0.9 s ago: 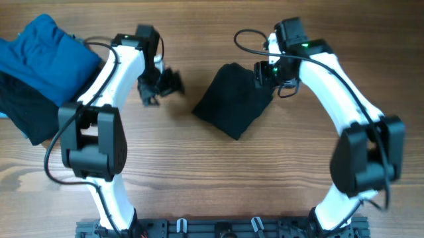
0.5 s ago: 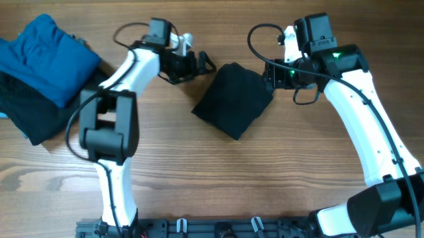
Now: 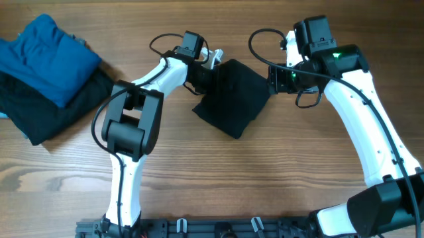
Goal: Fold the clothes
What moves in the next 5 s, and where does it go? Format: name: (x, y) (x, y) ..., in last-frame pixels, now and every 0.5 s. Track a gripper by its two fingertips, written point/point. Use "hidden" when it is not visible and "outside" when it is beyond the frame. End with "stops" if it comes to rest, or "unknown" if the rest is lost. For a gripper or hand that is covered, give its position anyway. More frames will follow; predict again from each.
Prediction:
folded black garment: (234, 99) (95, 41) (42, 54) (32, 67) stops
robot's left gripper: (232, 89)/(232, 89) (85, 18)/(85, 17) (16, 43)/(21, 38) outside/(15, 15) (121, 116)/(155, 107) (102, 126)/(138, 117) (96, 151)/(133, 144) (98, 159)/(135, 151) stops
robot's right gripper: (269, 84)/(292, 83) (274, 83)/(298, 83) (274, 84)/(298, 83) (268, 77)/(301, 81) (297, 102)/(330, 113) (313, 106)/(349, 111) (310, 109)/(344, 115) (311, 119)/(348, 119) (294, 125)/(330, 118) (290, 128)/(326, 118) (290, 128)/(326, 118)

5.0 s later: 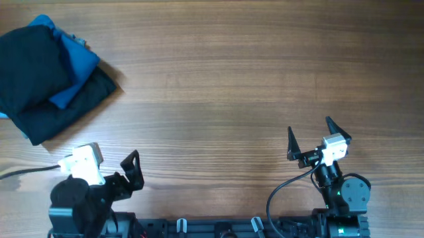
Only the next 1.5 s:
robot's left gripper: (100, 159)/(136, 152) (105, 124)/(141, 123) (108, 127)/(144, 127) (108, 127)/(144, 127)

